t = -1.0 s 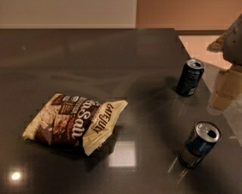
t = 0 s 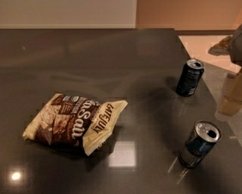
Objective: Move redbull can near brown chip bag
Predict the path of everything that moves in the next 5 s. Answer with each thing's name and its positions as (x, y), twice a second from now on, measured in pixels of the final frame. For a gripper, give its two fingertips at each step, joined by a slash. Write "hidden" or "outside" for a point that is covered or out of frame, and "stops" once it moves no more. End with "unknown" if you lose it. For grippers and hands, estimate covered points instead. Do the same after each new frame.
redbull can: (199, 145) (199, 145) (199, 145) (199, 145) (199, 145) (198, 144) (195, 139) (191, 137) (180, 130) (161, 121) (144, 116)
robot gripper: (209, 52)/(220, 119) (204, 62)/(226, 132) (200, 73)/(229, 146) (196, 81)/(231, 155) (193, 89)/(232, 164) (190, 99)/(225, 161) (190, 119)/(204, 145) (186, 117)/(201, 144) (175, 108)/(189, 135) (156, 101)/(168, 126) (140, 97)/(149, 119)

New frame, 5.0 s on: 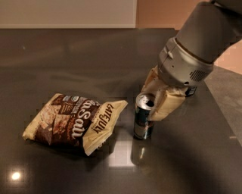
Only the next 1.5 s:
redbull can: (144, 116) (134, 117) (128, 118) (126, 117)
robot gripper: (140, 97)/(149, 119) (130, 98)/(139, 119) (123, 99)/(131, 120) (121, 98)/(129, 119)

